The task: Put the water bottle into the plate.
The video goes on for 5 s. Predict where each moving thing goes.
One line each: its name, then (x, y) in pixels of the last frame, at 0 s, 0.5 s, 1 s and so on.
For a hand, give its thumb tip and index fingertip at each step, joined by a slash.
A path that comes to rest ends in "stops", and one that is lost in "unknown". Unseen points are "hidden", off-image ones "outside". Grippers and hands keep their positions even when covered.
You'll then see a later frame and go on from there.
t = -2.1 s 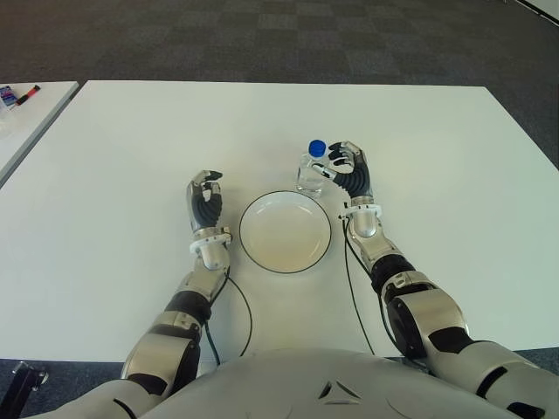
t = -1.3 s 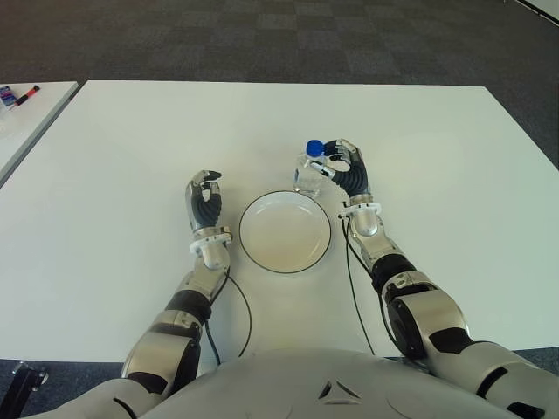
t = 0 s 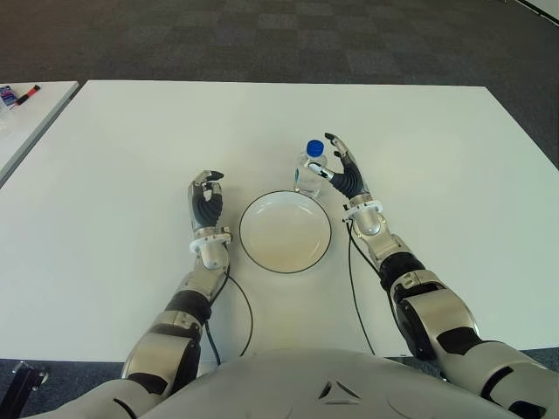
left robot hand: (212, 184)/(224, 175) (213, 184)/(224, 175) (215, 185)/(227, 176) (218, 186)/(230, 178) (221, 189)/(233, 182) (224, 191)/(237, 185) (225, 193)/(238, 186) (225, 192)/(238, 185) stops
right robot hand: (310, 165)/(325, 134) (310, 165)/(326, 135) (307, 156)/(323, 126) (301, 156)/(316, 128) (297, 156)/(312, 128) (296, 157)/(311, 129) (296, 159)/(312, 129) (297, 160)/(312, 130) (298, 161)/(313, 135) (299, 161)/(315, 137) (300, 162)/(317, 138)

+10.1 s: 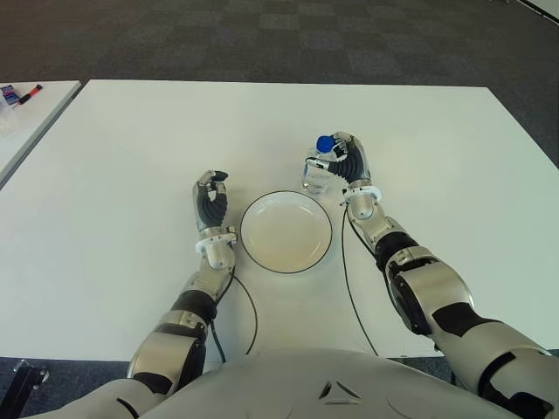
right robot hand: (307, 161)/(327, 140) (307, 161)/(327, 139) (307, 161)/(328, 139) (307, 160)/(327, 138) (310, 155)/(327, 134) (311, 152)/(327, 132) (313, 150)/(330, 127) (313, 148)/(329, 125) (311, 151)/(327, 127) (310, 156)/(325, 130) (309, 156)/(326, 131)

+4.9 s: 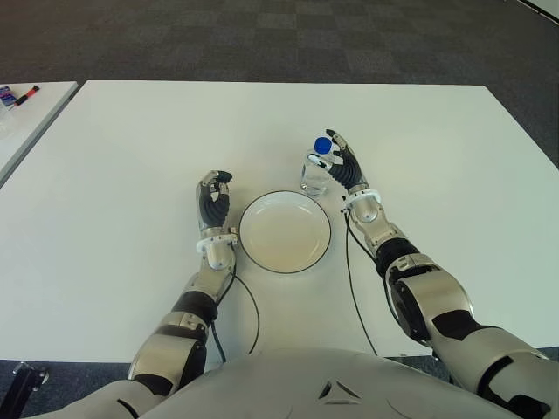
right robot hand: (309, 156)/(327, 131) (308, 160)/(325, 134) (307, 165)/(324, 139) (306, 167)/(324, 143) (306, 170)/(325, 148) (306, 172)/(325, 152) stops

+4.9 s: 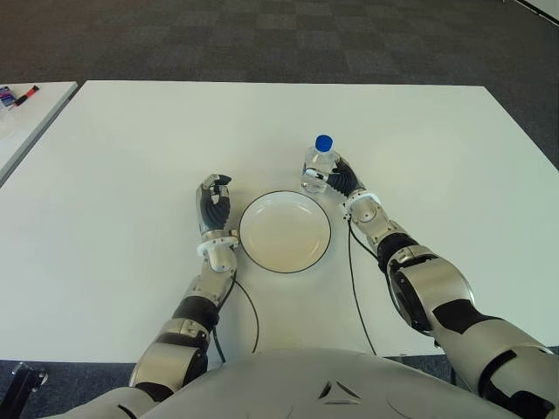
clear water bottle with blue cap: (318, 166) (312, 166) (299, 167) (295, 166) (295, 166) (296, 167) (297, 167) (300, 167) (303, 166) stops
right robot hand: (307, 171)/(325, 155) (298, 169)/(316, 154) (285, 169)/(304, 153) (282, 167)/(301, 150) (282, 169)/(301, 150) (282, 172)/(302, 152) (283, 175)/(304, 153) (286, 174)/(307, 152) (290, 172)/(311, 151) stops

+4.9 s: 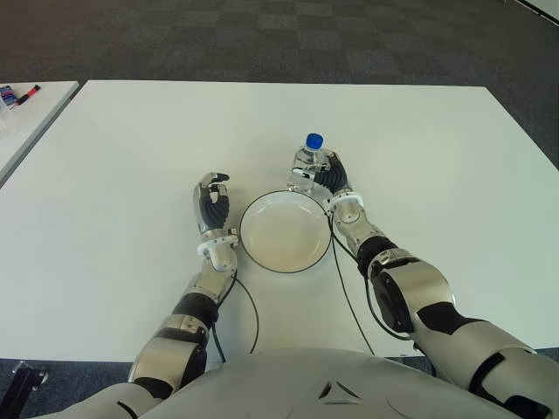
clear water bottle with blue cap: (306, 165) (306, 165) (311, 163) (310, 164) (310, 165) (312, 165) (312, 165) (313, 164) (313, 155) (314, 138) (319, 138)
right robot hand: (293, 171)/(314, 151) (292, 170)/(313, 150) (297, 163)/(317, 148) (299, 163)/(315, 148) (301, 163)/(315, 148) (303, 163)/(317, 148) (304, 163)/(318, 148) (304, 162)/(318, 147) (304, 155)/(316, 138) (306, 143)/(317, 123) (309, 145)/(321, 123)

